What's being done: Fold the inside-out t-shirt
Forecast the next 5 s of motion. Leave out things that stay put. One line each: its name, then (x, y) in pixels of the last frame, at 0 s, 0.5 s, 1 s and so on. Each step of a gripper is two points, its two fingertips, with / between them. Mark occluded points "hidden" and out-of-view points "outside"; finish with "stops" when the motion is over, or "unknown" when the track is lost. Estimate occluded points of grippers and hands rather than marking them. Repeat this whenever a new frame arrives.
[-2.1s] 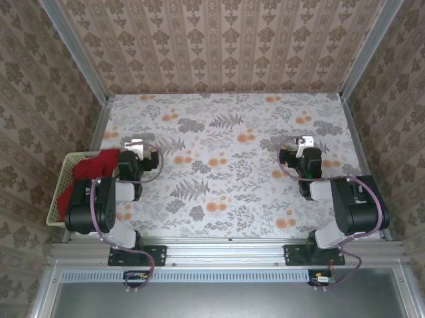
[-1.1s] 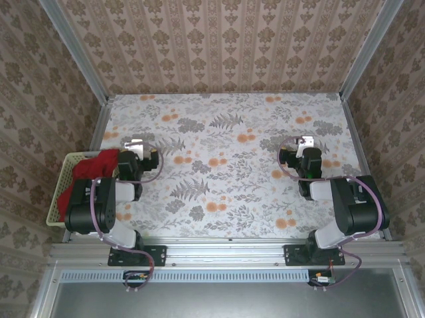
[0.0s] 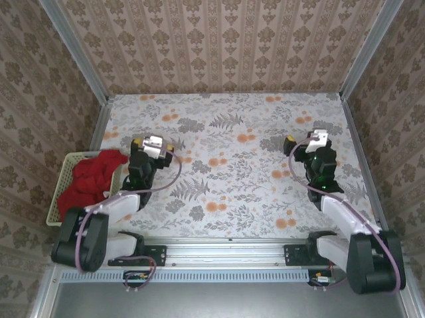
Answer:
red t-shirt: (88, 184) (88, 184) (88, 184) (92, 185) (127, 175) (142, 169) (147, 165) (152, 159) (155, 143) (158, 127) (200, 129)
pale green plastic basket: (84, 188) (84, 188) (84, 188) (89, 188) (125, 175) (140, 169) (145, 167) (148, 164) (134, 165) (120, 165) (114, 166)
robot's left gripper: (142, 140)/(166, 145) (111, 144)/(137, 135) (93, 177)/(111, 159) (111, 178)/(126, 163) (148, 159)/(163, 151) (167, 152)/(184, 146) (141, 164)/(163, 157) (138, 173)/(147, 170) (107, 164)/(108, 164) (127, 113)/(128, 112) (211, 78)/(212, 79)
robot's right gripper: (291, 136)/(316, 137) (299, 133)/(320, 143) (288, 144)/(307, 154) (288, 147)/(307, 157) (290, 147)/(310, 158) (290, 148)/(310, 159) (284, 149)/(304, 159) (282, 150)/(302, 160) (282, 150)/(302, 160) (283, 147)/(304, 157) (285, 143)/(306, 153)

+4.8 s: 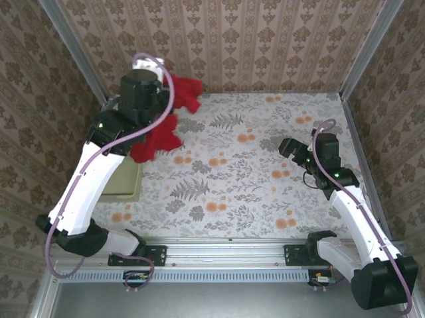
red t-shirt: (159, 119) (247, 140) (243, 155) (236, 166) (234, 166) (232, 166) (232, 166) (231, 157) (227, 135) (240, 123) (255, 148)
robot's left gripper: (159, 86)/(160, 86) (228, 92)/(229, 93) (188, 157)/(202, 158) (184, 161)/(197, 157) (187, 161)/(188, 161) (179, 171)/(179, 171) (177, 170)/(177, 170) (177, 171)/(177, 171) (173, 120)/(173, 120) (160, 93)/(160, 93) (187, 74)/(188, 75)
robot's right gripper: (284, 144)/(305, 154) (286, 143)/(307, 153) (271, 151)/(291, 157) (241, 146)/(259, 147) (231, 146)/(246, 146) (221, 148)/(235, 146) (233, 144)/(249, 142) (238, 144)/(238, 144) (263, 94)/(264, 94) (337, 80)/(338, 79) (324, 65)/(324, 65)

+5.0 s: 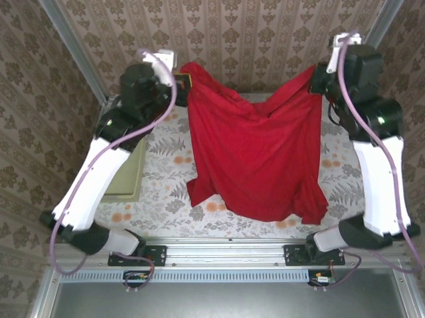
red t-shirt: (255, 148) (252, 82) (240, 103) (236, 143) (238, 149) (242, 156) (248, 107) (242, 105) (235, 138) (234, 155) (235, 157)
robot's left gripper: (186, 76)/(187, 76) (174, 28)/(175, 28) (169, 69)/(169, 70) (186, 179)/(186, 179) (183, 171)/(183, 171) (173, 144)/(174, 144) (173, 77)/(173, 77) (155, 42)/(156, 42) (187, 167)/(188, 167) (172, 202)/(179, 202) (203, 176)/(221, 184)
robot's right gripper: (325, 66)/(326, 66) (347, 20)/(348, 21) (324, 56)/(325, 56) (281, 180)/(281, 181) (290, 162)/(291, 162) (311, 126)/(312, 126) (309, 68)/(310, 69) outside (288, 150)/(289, 150) (298, 177)/(298, 177) (297, 176)/(307, 183)

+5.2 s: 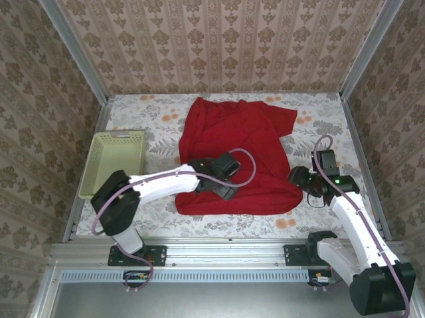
red t-shirt: (236, 158) (236, 158) (236, 158) (237, 157) (240, 155) (242, 153) (243, 148) (244, 144) (240, 140) (231, 136) (228, 132)
robot's left gripper: (214, 177)/(231, 190) (212, 178)/(222, 184) (218, 181)/(221, 183) (223, 169)/(223, 169) (227, 161)/(227, 161) (226, 147)/(226, 147) (226, 140)/(226, 140) (218, 131)/(218, 131) (214, 121)/(214, 121) (214, 101)/(214, 101) (208, 98)/(209, 98)
robot's right gripper: (292, 176)/(304, 183) (278, 184)/(290, 190) (273, 184)/(285, 190) (254, 188)/(266, 190) (228, 190)/(240, 186) (217, 177)/(231, 170) (217, 159)/(231, 153) (228, 145)/(242, 142) (225, 137)/(240, 136) (225, 135)/(241, 135) (226, 133)/(237, 133)

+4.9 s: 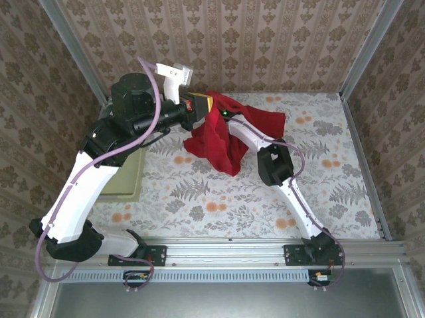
red t-shirt: (228, 130) (225, 140) (226, 153) (227, 166) (228, 176) (226, 175) (223, 173) (223, 175) (225, 178) (226, 175) (228, 173)
robot's left gripper: (211, 100)/(212, 100) (180, 88)/(180, 88) (174, 109)/(175, 108) (170, 121)/(171, 121) (180, 140)/(191, 140) (207, 160)/(218, 163) (205, 145)/(206, 145) (190, 156)/(191, 156) (210, 161)/(226, 163) (219, 174)/(226, 175) (221, 154)/(221, 154)
robot's right gripper: (224, 132)/(238, 132) (233, 148)/(233, 148) (228, 169)/(229, 168) (227, 174)/(227, 173) (230, 175)/(230, 175) (228, 174)/(228, 174) (229, 172)/(229, 171) (242, 164)/(242, 164) (253, 182)/(254, 182) (252, 182)/(252, 182) (255, 185)/(258, 185)

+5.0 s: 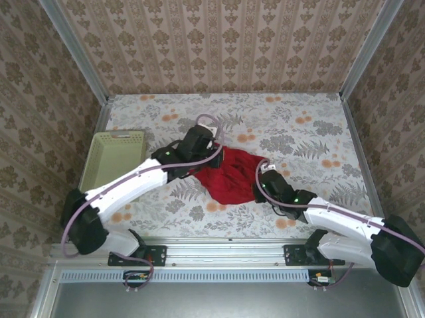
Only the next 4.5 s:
red t-shirt: (228, 173) (224, 180) (224, 180) (234, 158) (236, 174) (236, 178) (233, 172) (233, 162) (241, 153) (241, 152)
robot's left gripper: (221, 154)/(221, 154) (212, 176)/(212, 176) (205, 177)/(205, 177) (188, 145)/(189, 145) (197, 179)/(197, 179) (197, 178)/(197, 178) (198, 172)/(198, 172) (197, 113)/(197, 113) (210, 126)/(210, 126) (212, 119)/(213, 120)
robot's right gripper: (255, 185)/(258, 185) (240, 172)/(251, 171) (243, 170)/(243, 170) (266, 149)/(266, 149) (261, 175)/(272, 176) (246, 185)/(258, 183) (253, 176)/(254, 176) (292, 111)/(293, 111) (292, 115)/(293, 115) (295, 105)/(296, 105)

